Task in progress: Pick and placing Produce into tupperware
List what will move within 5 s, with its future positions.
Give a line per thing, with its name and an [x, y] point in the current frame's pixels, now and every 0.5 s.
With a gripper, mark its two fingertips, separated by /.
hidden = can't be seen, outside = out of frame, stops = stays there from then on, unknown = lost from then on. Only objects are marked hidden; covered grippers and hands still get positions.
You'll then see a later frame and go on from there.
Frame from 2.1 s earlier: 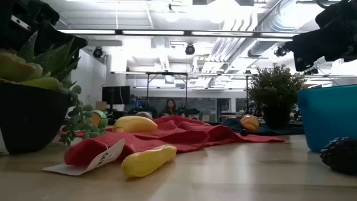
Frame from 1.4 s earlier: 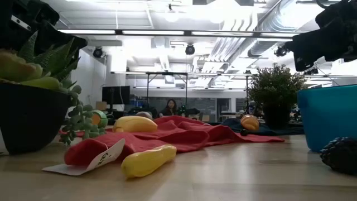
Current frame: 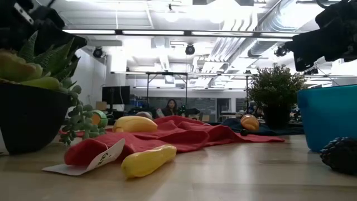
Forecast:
robot's left gripper: [87, 35]/[87, 35] [87, 36]/[87, 36] [88, 36]/[88, 36] [94, 40]/[94, 40] [94, 29]/[94, 29] [94, 29]/[94, 29] [94, 30]/[94, 30] [93, 35]/[93, 35] [92, 38]/[92, 38] stops
robot's right gripper: [291, 41]/[285, 46] [288, 36]/[285, 46] [284, 41]/[283, 50] [281, 10]/[278, 18] outside/[263, 5] [282, 19]/[287, 25] [310, 46]/[316, 48] [329, 76]/[340, 79] [335, 98]/[353, 102] [332, 110]/[354, 114] [325, 121]/[349, 123]

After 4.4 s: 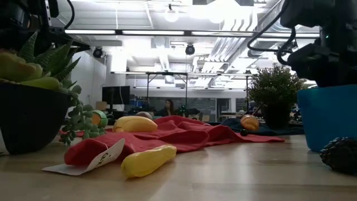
red toy strawberry: hidden hidden hidden hidden hidden hidden hidden [312, 89] [297, 62] [288, 28] [292, 2]
robot's right gripper: [333, 109]/[355, 113] [325, 117]/[347, 120] [325, 132]/[354, 134] [329, 138]/[356, 140] [331, 138]/[352, 139] [333, 138]/[350, 139] [324, 120]/[340, 122] [300, 89]/[313, 94] [284, 60]/[292, 69] [277, 19]/[279, 34] outside

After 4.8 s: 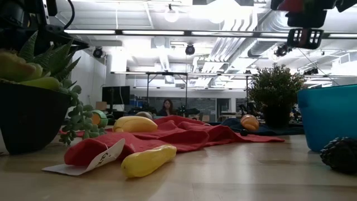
red toy strawberry: [292, 2] hidden hidden hidden hidden [346, 38] [343, 81] hidden hidden hidden hidden
robot's right gripper: outside/[289, 11] outside outside outside outside/[340, 11] outside [343, 78]/[351, 85] [343, 90]/[354, 95] [342, 86]/outside [342, 75]/outside [304, 20]/[322, 38]

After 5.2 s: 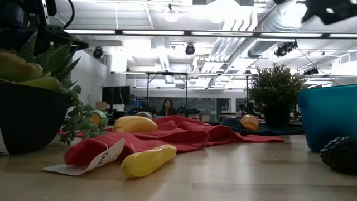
robot's right gripper: outside/[298, 20] outside outside/[291, 6] [292, 12]/[298, 23] [280, 41]/[291, 48] [255, 63]/[267, 67] [249, 87]/[263, 89] [238, 100]/[256, 101] [243, 106]/[261, 107] [238, 116]/[256, 120] [239, 120]/[257, 124]

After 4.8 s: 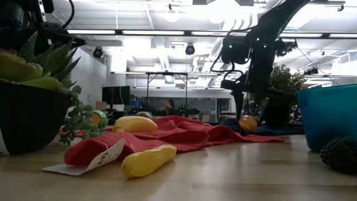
small orange toy fruit: [248, 123] [249, 124] [249, 124] [250, 124] [250, 124] [236, 111] [219, 94] [209, 72] [209, 44] [229, 27] hidden
robot's right gripper: [239, 120]/[257, 124] [238, 119]/[256, 124] [238, 120]/[256, 124] [239, 125]/[257, 129] [241, 126]/[255, 129] [231, 117]/[245, 121] [209, 94]/[221, 100] [199, 70]/[209, 77] [200, 41]/[209, 49] [225, 29]/[232, 34] outside/[250, 8]

